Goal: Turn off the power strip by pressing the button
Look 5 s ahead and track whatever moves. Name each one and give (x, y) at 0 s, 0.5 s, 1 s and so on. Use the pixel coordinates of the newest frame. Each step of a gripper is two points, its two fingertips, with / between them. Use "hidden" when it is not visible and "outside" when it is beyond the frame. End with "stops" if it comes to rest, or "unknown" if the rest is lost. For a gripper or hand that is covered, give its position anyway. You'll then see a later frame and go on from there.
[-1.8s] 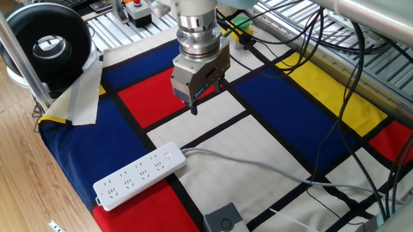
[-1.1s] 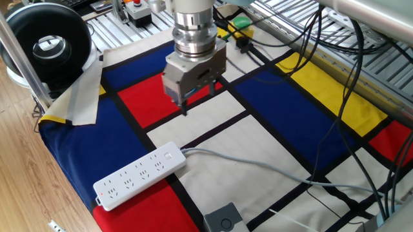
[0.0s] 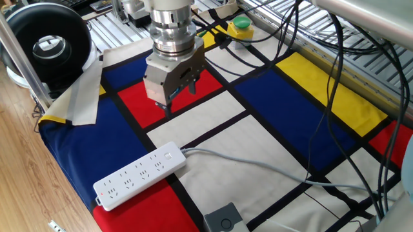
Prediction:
gripper: (171, 116)/(193, 94) (179, 110)/(201, 87) (176, 113)/(196, 89) (167, 115)/(185, 92) (171, 112)/(191, 89) (163, 114)/(183, 91) (162, 114)/(185, 92) (166, 116)/(189, 95) (163, 114)/(185, 93) (161, 109)/(182, 88) (162, 107)/(186, 87)

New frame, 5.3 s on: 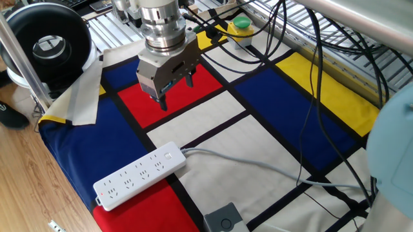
gripper: (165, 109)/(189, 88) (168, 113)/(192, 92) (167, 116)/(190, 94) (166, 106)/(182, 89) (175, 92)/(192, 67) (168, 89)/(184, 72) (155, 92)/(173, 76) (161, 81)/(174, 69) (154, 82)/(168, 72) (153, 80)/(167, 69) (148, 82)/(161, 73)

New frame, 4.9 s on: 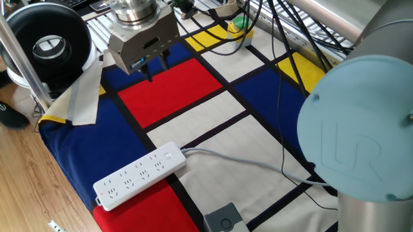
gripper: (151, 81)/(166, 71) (150, 78)/(157, 73) (146, 82)/(161, 73) (144, 82)/(158, 73) (141, 83)/(155, 74) (138, 83)/(153, 74) (137, 84)/(151, 75) (135, 84)/(150, 76) stops

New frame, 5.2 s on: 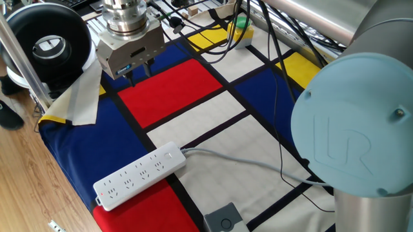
gripper: (134, 85)/(148, 77) (134, 85)/(148, 77) (134, 86)/(148, 78) (144, 94)/(158, 86) (154, 110)/(168, 101) (165, 128)/(178, 118) (173, 142)/(186, 132) (173, 137)/(186, 128) (171, 123)/(185, 113) (158, 135)/(184, 115) (159, 135)/(185, 115)

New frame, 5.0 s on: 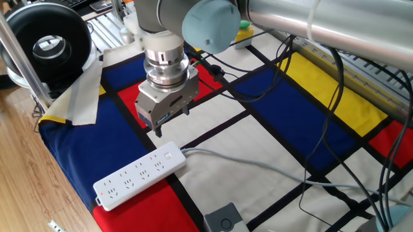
gripper: (160, 135)/(186, 115) (162, 134)/(189, 114) (169, 131)/(194, 109) (166, 132)/(191, 111) (167, 138)/(193, 118) (173, 141)/(192, 127) (169, 151)/(194, 133) (168, 154)/(194, 135) (168, 155)/(195, 137) (169, 156)/(196, 139) (173, 154)/(194, 141)

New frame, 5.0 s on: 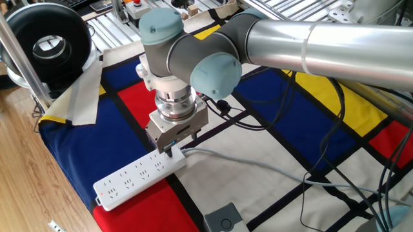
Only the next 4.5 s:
gripper: (173, 154)/(194, 141) (173, 155)/(193, 142) (172, 155)/(193, 142) (166, 159)/(194, 141) (167, 159)/(194, 141) (168, 158)/(195, 140) (168, 158)/(195, 140) (171, 156)/(192, 143) (171, 156)/(191, 143) (169, 154)/(189, 140)

